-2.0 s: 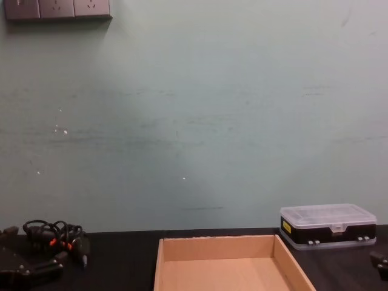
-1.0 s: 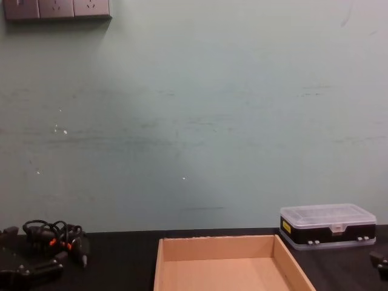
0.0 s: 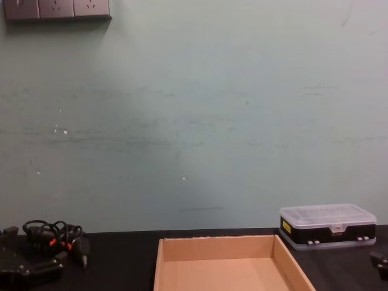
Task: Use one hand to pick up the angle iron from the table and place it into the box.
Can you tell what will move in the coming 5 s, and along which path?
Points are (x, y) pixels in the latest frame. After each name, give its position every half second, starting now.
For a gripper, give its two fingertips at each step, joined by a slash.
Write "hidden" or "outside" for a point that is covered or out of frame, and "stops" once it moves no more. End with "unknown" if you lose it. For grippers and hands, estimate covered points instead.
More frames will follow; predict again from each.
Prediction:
robot's right gripper: (376, 259)/outside (376, 259)/outside outside outside outside outside outside outside outside outside (288, 247)/(319, 231)

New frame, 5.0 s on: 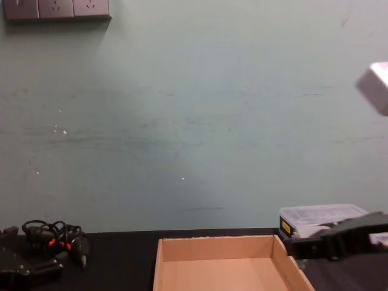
silver angle bracket: (309, 245) (269, 235) (270, 253) (271, 270) (271, 278) stops
robot's right gripper: (288, 247)/(319, 231) (251, 236)/(280, 223) (244, 246)/(272, 234) (240, 249)/(279, 232) (240, 247)/(279, 230) (271, 255)/(310, 236) outside outside outside outside outside

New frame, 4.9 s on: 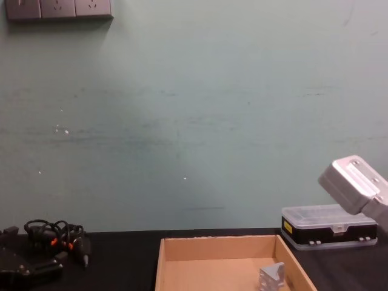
silver angle bracket: hidden hidden hidden hidden hidden (246, 247) (226, 242) (221, 245) (227, 274) stops
robot's right gripper: outside outside outside outside outside (241, 253)/(265, 241) (215, 243)/(238, 233) (211, 248)/(234, 239) (206, 249)/(238, 235) (202, 250)/(243, 233) (216, 247)/(258, 228)

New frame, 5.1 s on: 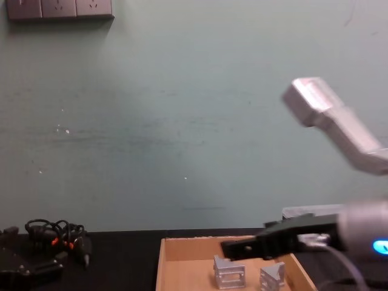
robot's right gripper: (226, 250)/(268, 230) outside/(325, 281) outside outside outside outside outside outside outside outside (251, 260)/(254, 258)

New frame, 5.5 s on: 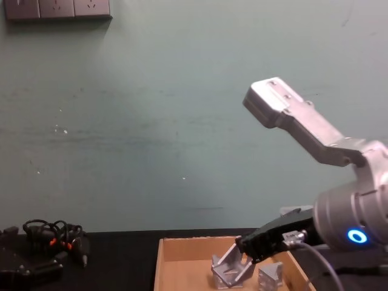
silver angle bracket: (234, 266) (230, 270) (234, 286) stops
robot's right gripper: (241, 244)/(244, 242) (236, 249)/(239, 247) (234, 250)/(241, 245) (223, 257)/(249, 240) (216, 262)/(256, 235) (241, 248)/(283, 221) (273, 231)/(321, 204) (279, 225)/(327, 199) stops

